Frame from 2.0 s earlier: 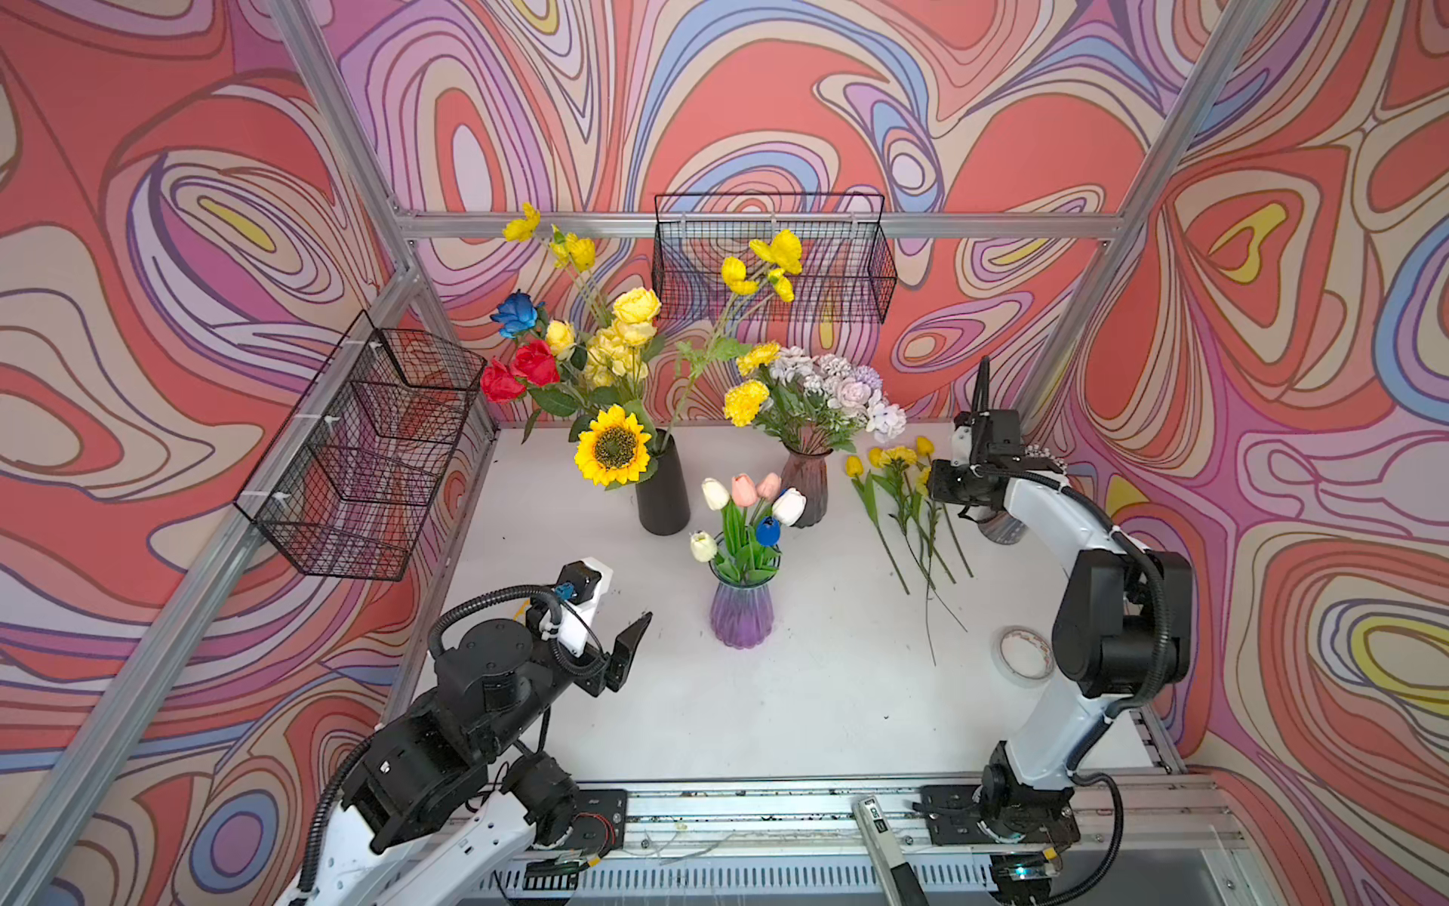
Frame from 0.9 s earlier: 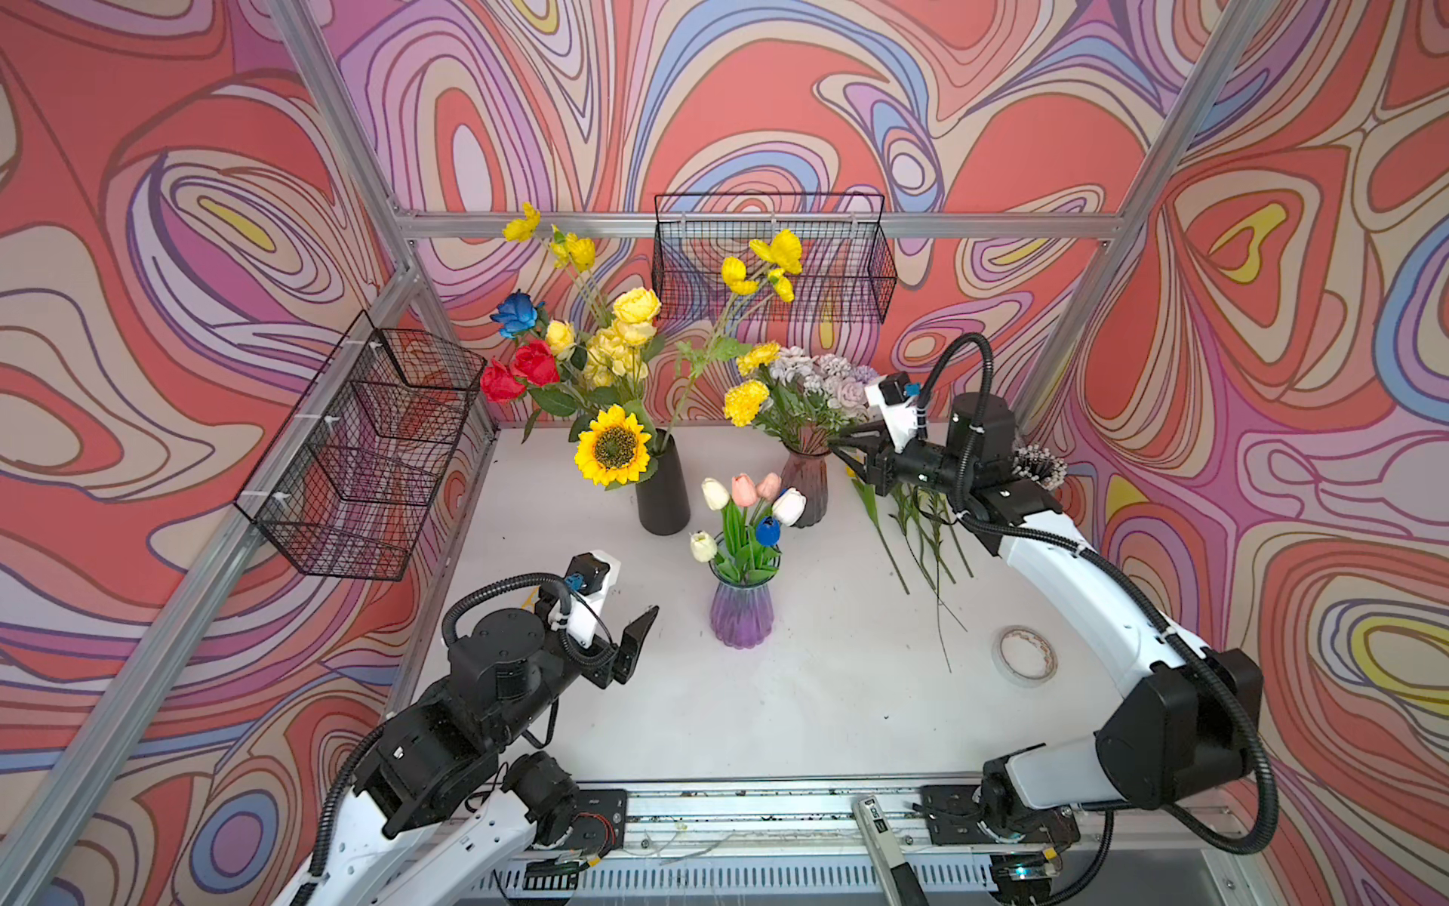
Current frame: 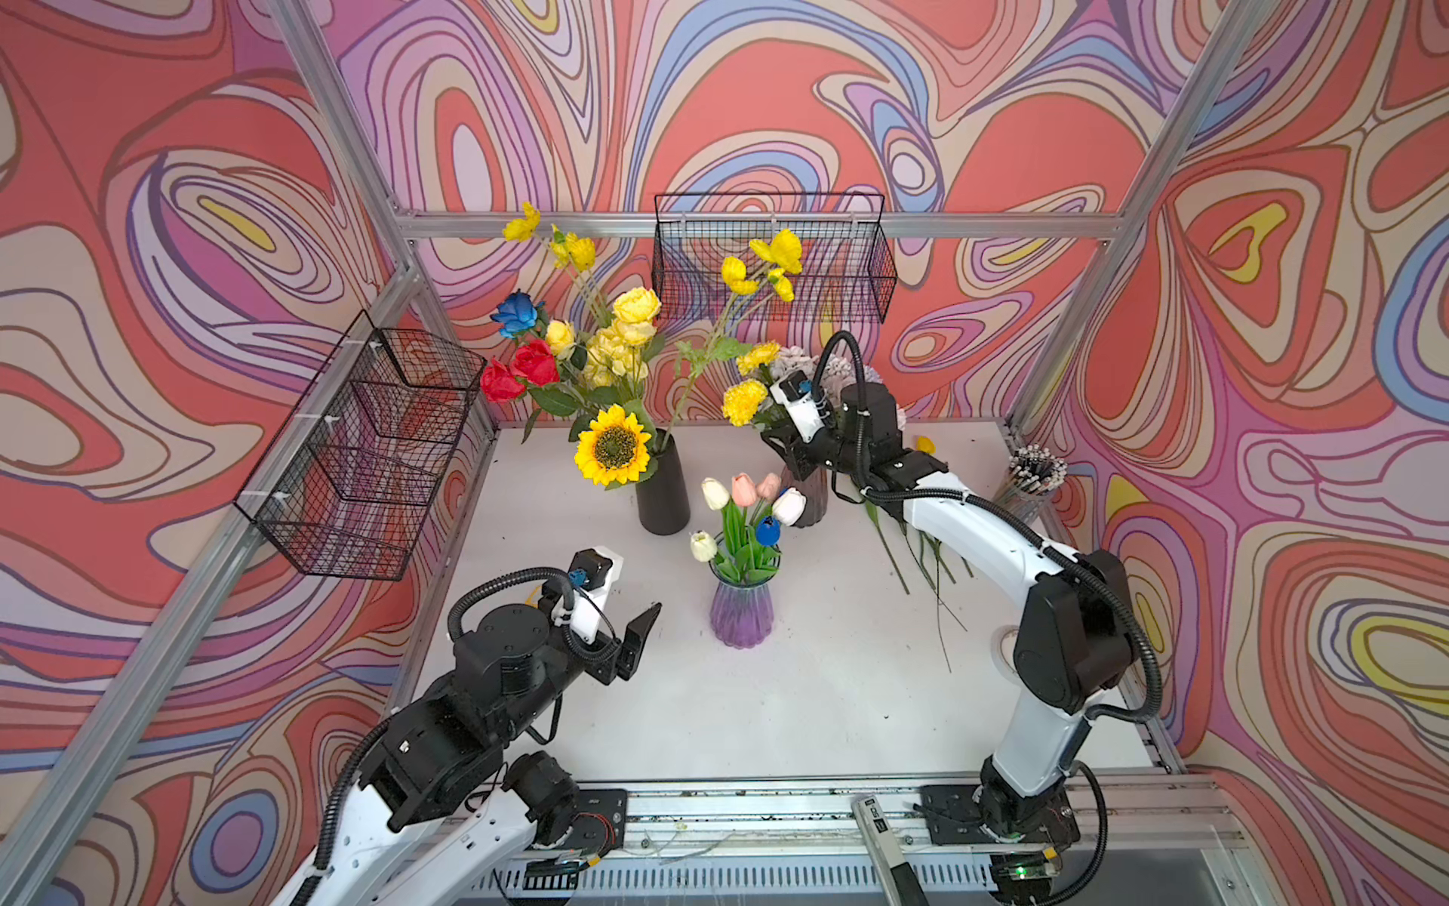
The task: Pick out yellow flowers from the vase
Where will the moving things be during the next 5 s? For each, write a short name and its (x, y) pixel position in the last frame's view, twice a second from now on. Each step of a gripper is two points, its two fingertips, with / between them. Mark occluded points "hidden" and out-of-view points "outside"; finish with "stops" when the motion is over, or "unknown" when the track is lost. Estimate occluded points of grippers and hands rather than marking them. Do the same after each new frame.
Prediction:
yellow carnation: (761, 419) (762, 414) (765, 410) (769, 402) (772, 397) (781, 387) (798, 371) (848, 333) (902, 342) (945, 391) (932, 466)
robot's right gripper: (762, 435)/(770, 428) (764, 426)/(774, 418) (766, 425)/(778, 416) (768, 421)/(780, 412) (775, 413)/(780, 409) (780, 409)/(780, 409) (796, 378)/(796, 378) (835, 353)/(835, 353) (906, 340)/(906, 340) (953, 408)/(953, 408) (929, 462)/(929, 462)

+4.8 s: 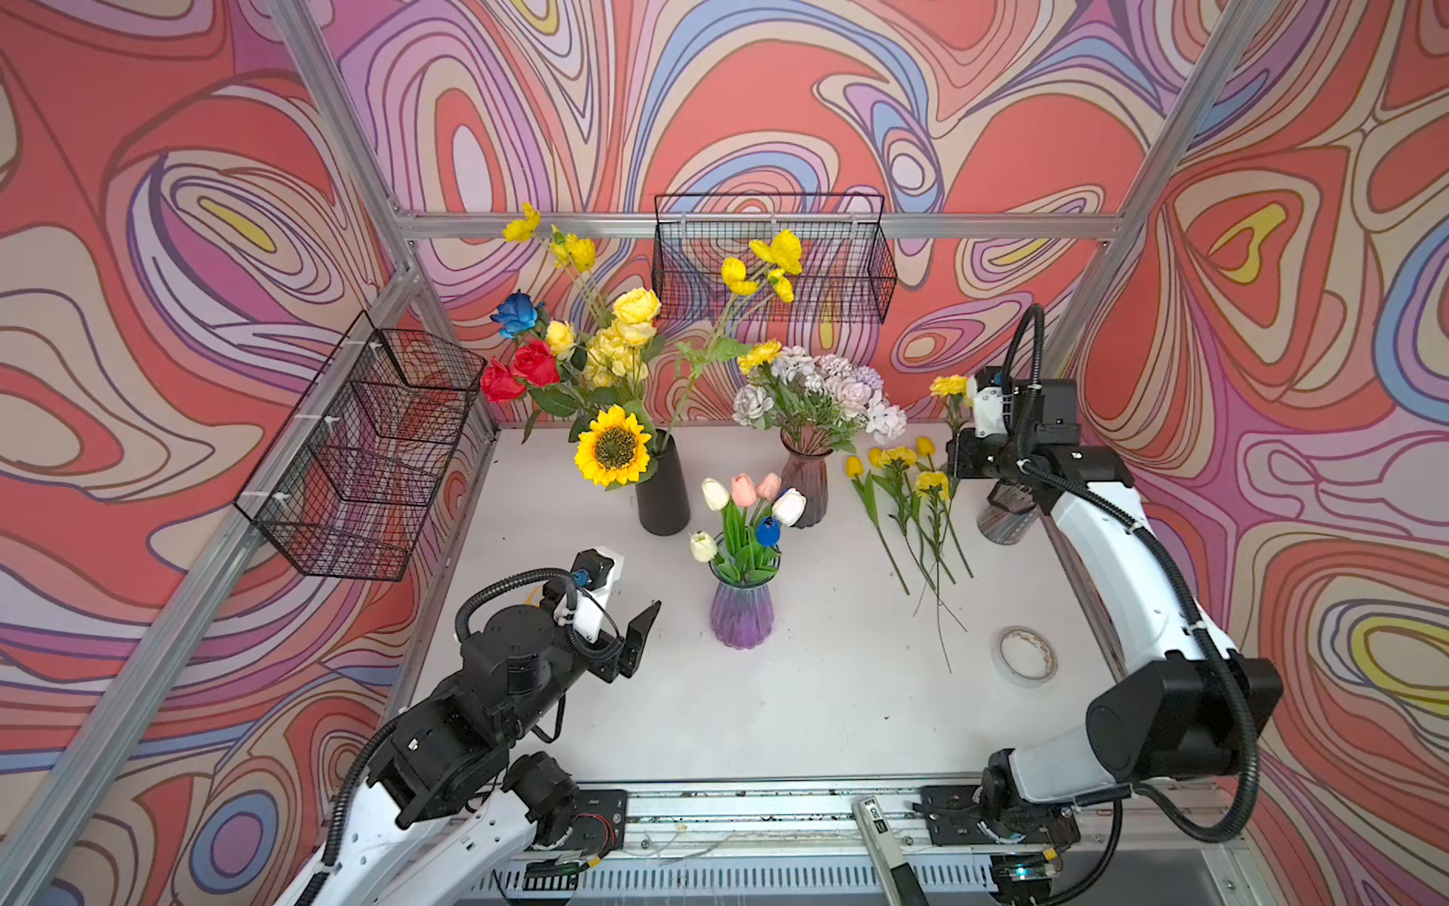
yellow carnation: (944, 444) (915, 498) (899, 505) (885, 507) (894, 504) (903, 501) (912, 498) (901, 503) (910, 507) stops
robot's right gripper: (948, 447)/(948, 447) (906, 488)/(906, 488) (888, 490)/(888, 490) (882, 503)/(885, 503) (885, 500)/(894, 501) (892, 490)/(907, 491) (892, 483)/(909, 484) (889, 484)/(899, 487) (906, 465)/(921, 468) (929, 446)/(943, 448) (941, 397)/(954, 397)

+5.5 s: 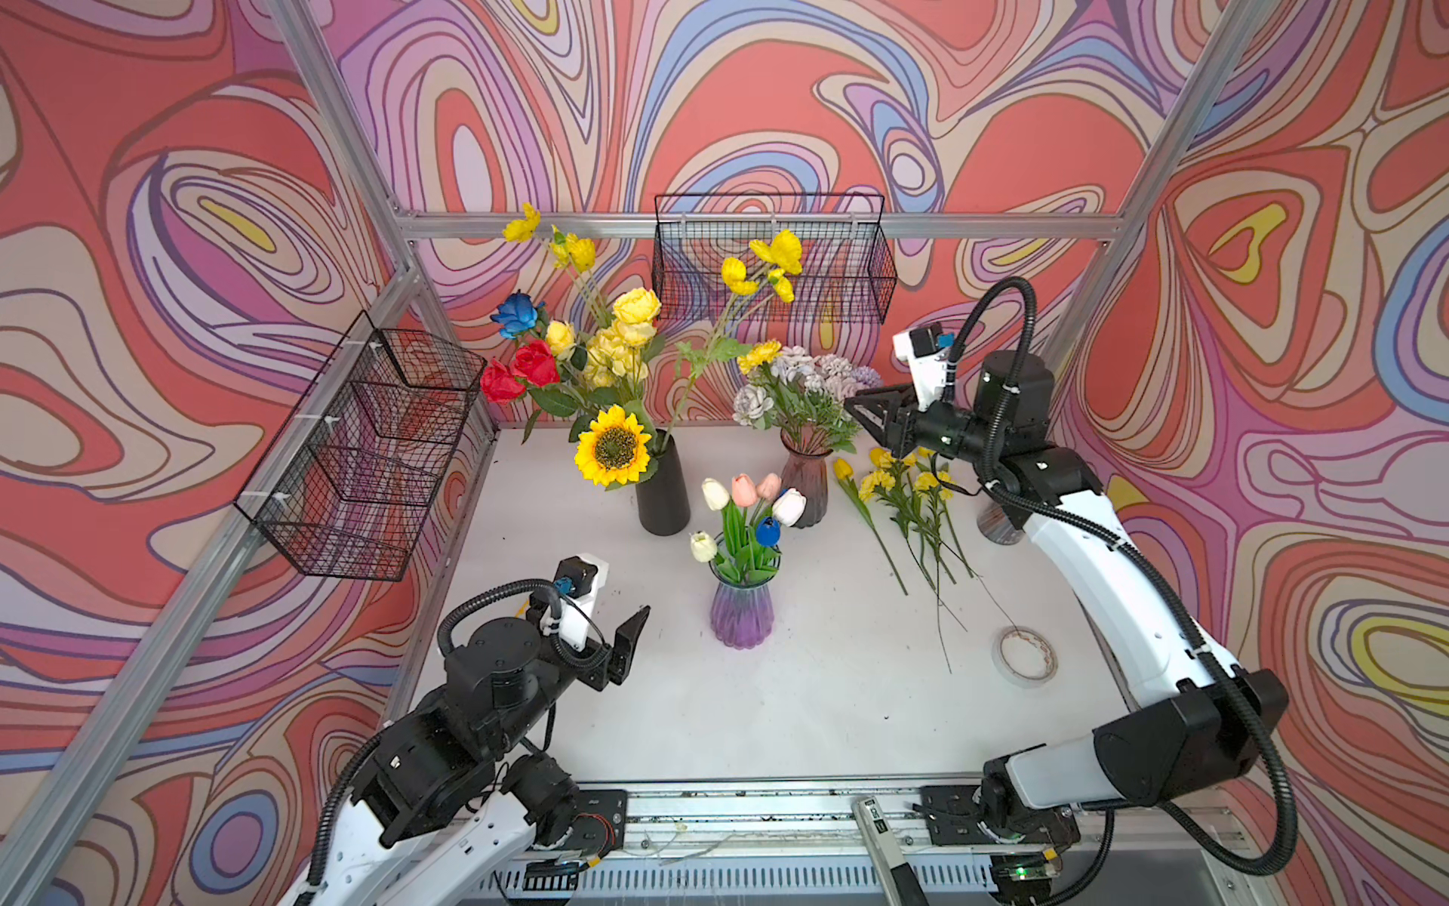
robot's right gripper: (847, 402)/(856, 397) (787, 409)/(793, 406) (779, 411)/(784, 409) (774, 401)/(781, 398) (770, 397)/(773, 395) (782, 394)/(782, 394) (782, 378)/(782, 378) (771, 388)/(771, 388) (771, 391)/(772, 391) (772, 399)/(781, 395) (764, 405)/(784, 397)

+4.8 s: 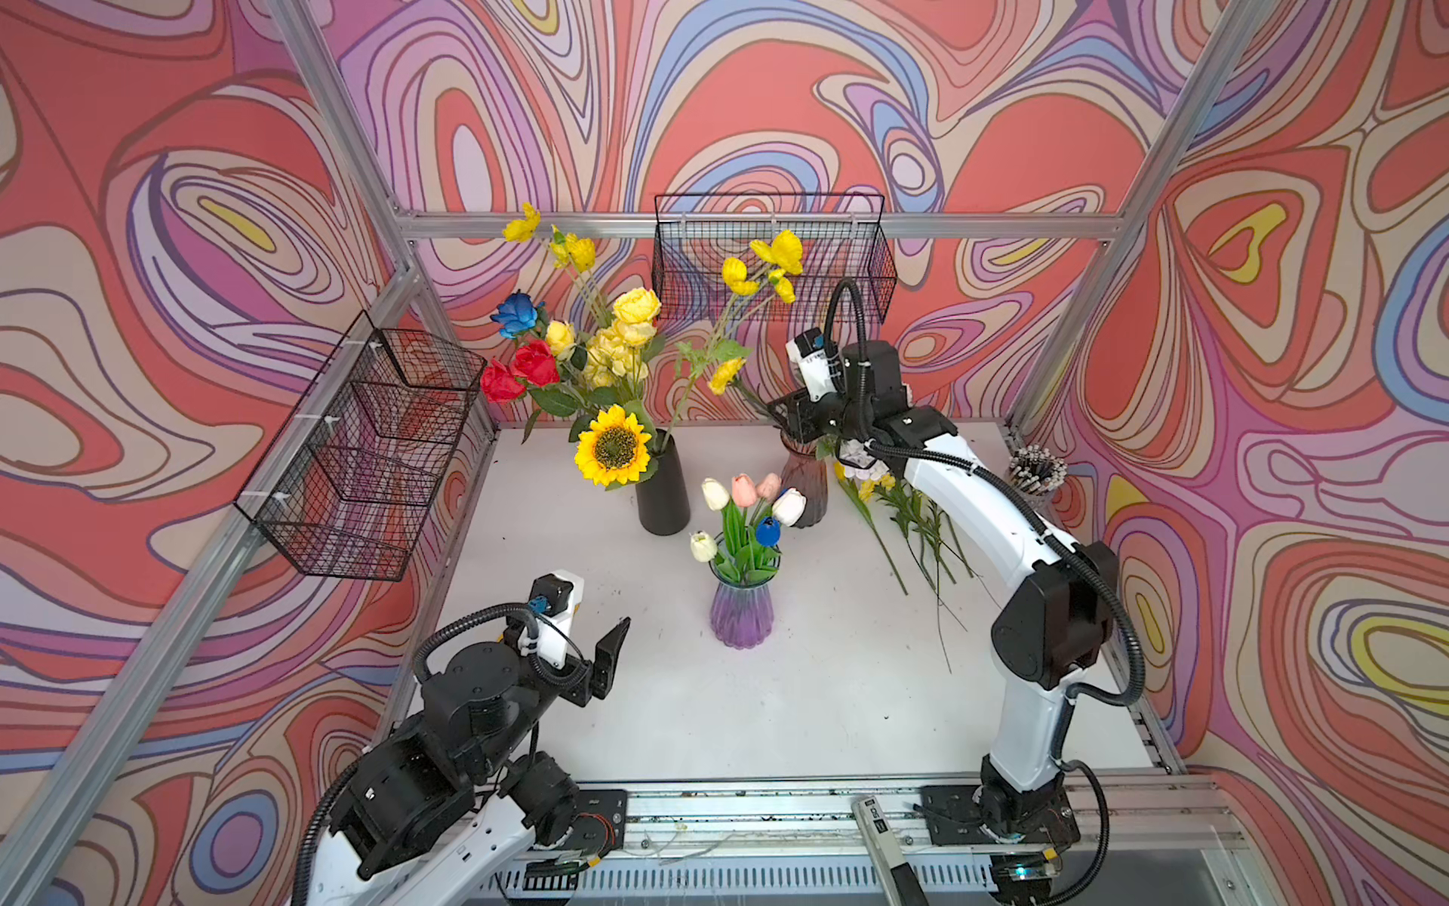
yellow carnation: (752, 401) (758, 396) (756, 399) (756, 399) (756, 399) (756, 399) (756, 399) (756, 399) (753, 410) (770, 439) (772, 446)
pale lilac flower bunch: (842, 412) (842, 412) (840, 412) (838, 412) (838, 412) (834, 403) (832, 398) (823, 393) (818, 390) stops
robot's right gripper: (769, 407)/(786, 399) (758, 396)/(781, 388) (785, 359)/(804, 360) (795, 354)/(814, 352) (816, 394)/(836, 387) (810, 497)/(821, 493) (809, 469)/(817, 468) (827, 450)/(834, 450) (837, 419)/(844, 419) (821, 409)/(829, 408) (837, 421)/(855, 414)

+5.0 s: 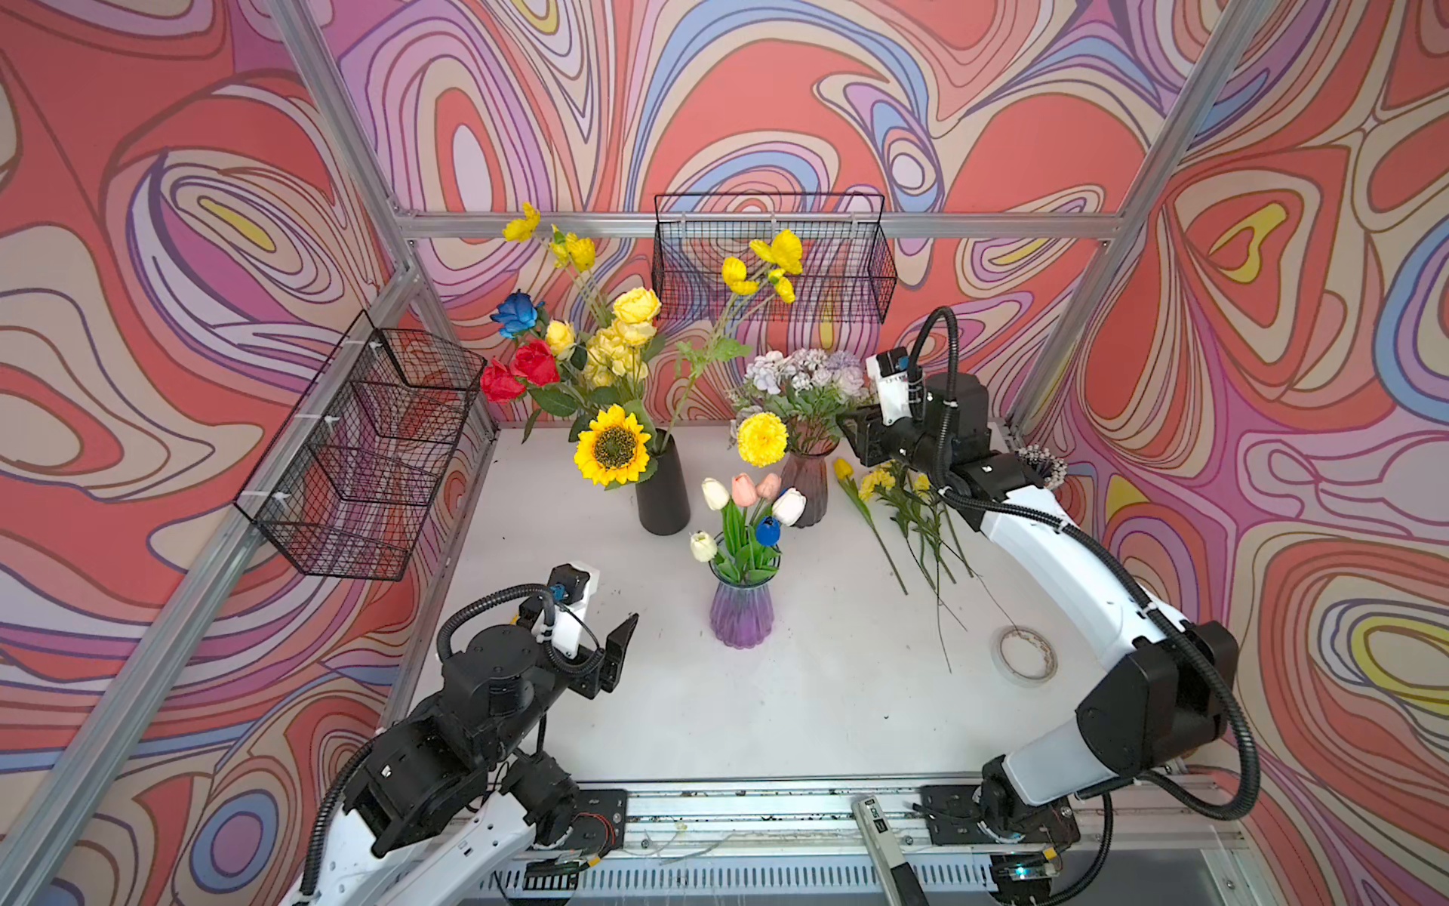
yellow carnation: (772, 446) (772, 446) (772, 446) (767, 441) (764, 433) (767, 424) (769, 430) (767, 435) (766, 440) (774, 425) (785, 402)
robot's right gripper: (838, 419)/(856, 413) (811, 464)/(823, 453) (785, 462)/(799, 444) (779, 453)/(792, 438) (780, 444)/(787, 437) (785, 434)/(785, 434) (788, 430)/(793, 425) (781, 458)/(793, 440) (773, 453)/(784, 436) (776, 439)/(778, 435) (779, 430)/(780, 430)

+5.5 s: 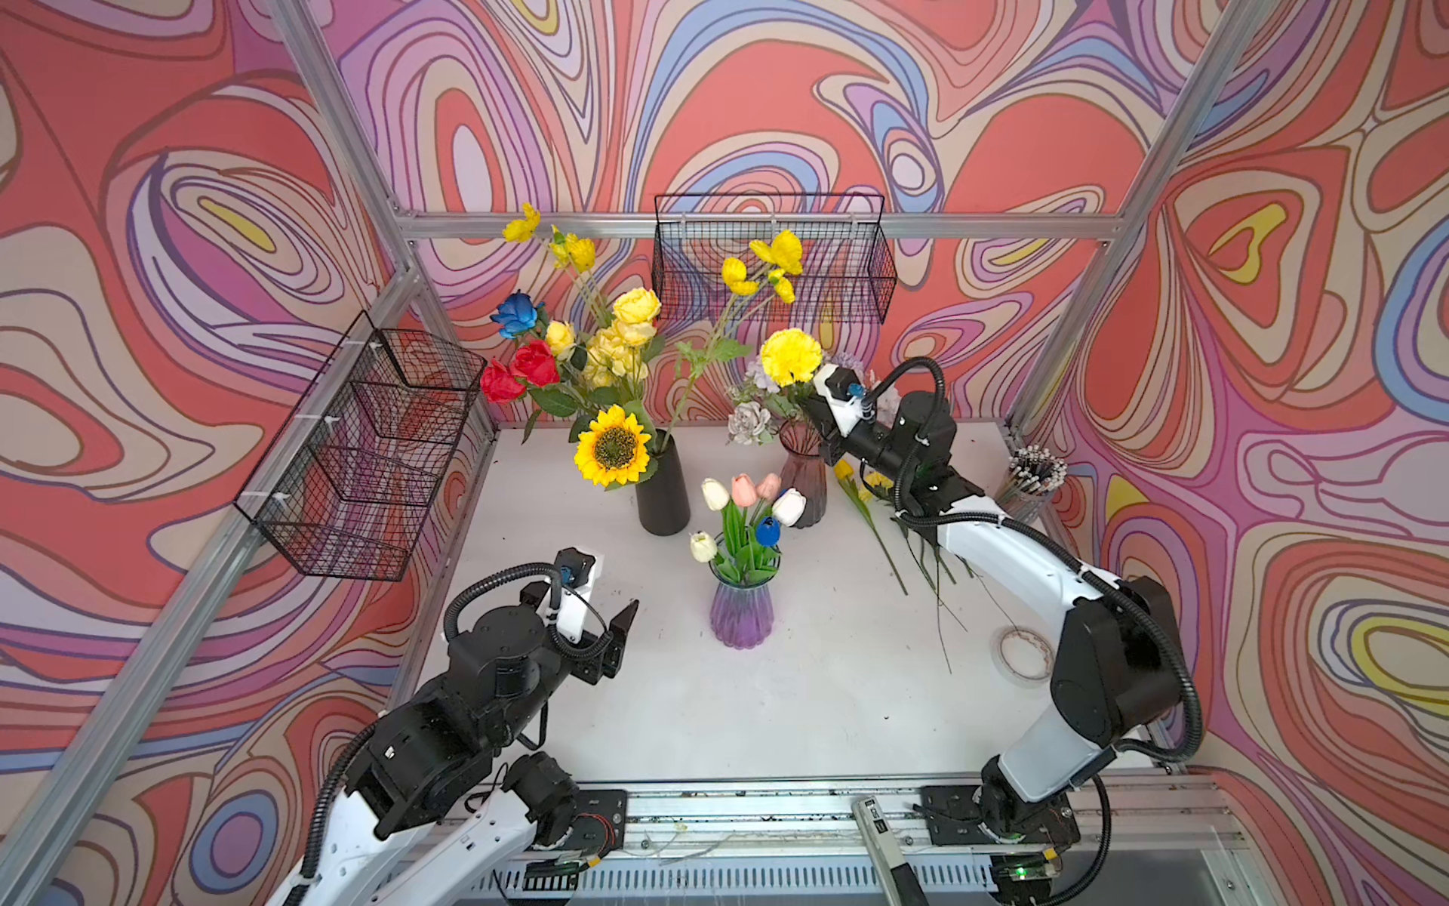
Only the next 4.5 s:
yellow carnation: (797, 378) (858, 326) (917, 326) (932, 400) (910, 482) (897, 507) stops
robot's left gripper: (582, 577)/(636, 602) (577, 573)/(633, 595) (578, 566)/(632, 586) (578, 568)/(631, 586) (570, 579)/(624, 597) (570, 583)/(625, 602) (576, 580)/(629, 598) (596, 538)/(646, 557) (582, 507)/(619, 517) (616, 459)/(635, 468)
robot's right gripper: (796, 396)/(796, 396) (847, 341)/(847, 341) (905, 386)/(905, 386) (940, 437)/(940, 437) (918, 488)/(918, 488) (902, 510)/(902, 510) (905, 503)/(918, 504) (935, 455)/(957, 455) stops

